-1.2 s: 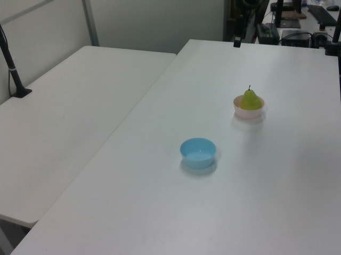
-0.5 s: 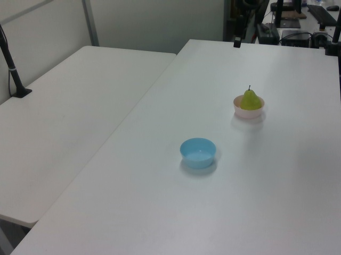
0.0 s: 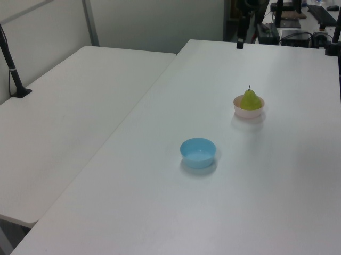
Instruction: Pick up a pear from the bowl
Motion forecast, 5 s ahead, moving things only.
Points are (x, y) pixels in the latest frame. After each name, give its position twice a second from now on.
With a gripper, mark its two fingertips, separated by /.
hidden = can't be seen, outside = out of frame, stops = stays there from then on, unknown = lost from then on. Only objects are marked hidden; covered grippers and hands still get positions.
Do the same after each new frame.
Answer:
green pear: (250, 103) (250, 103) (250, 103) (250, 103) (250, 103) (251, 103) (251, 103) (250, 88) (248, 67) (243, 55) (240, 55)
gripper: (243, 40)/(240, 49) (248, 43)/(252, 52) (251, 58)/(256, 67) (252, 78)/(257, 88) (251, 87)/(255, 96) (249, 96)/(253, 103) (249, 96)/(253, 102) (248, 86)/(252, 91) (248, 57)/(251, 62) (244, 47)/(247, 53) (238, 49)/(239, 53)

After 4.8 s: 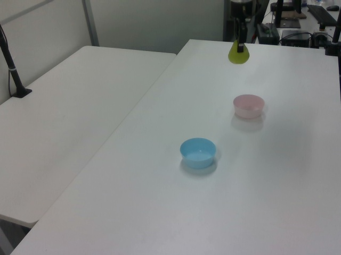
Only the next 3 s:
green pear: (239, 53) (242, 59) (245, 71) stops
gripper: (239, 47)/(241, 52) (242, 52)/(242, 56) (245, 66)/(245, 70) (246, 65)/(245, 71) (245, 38)/(242, 47) (258, 13)/(252, 22) (252, 26)/(248, 32)

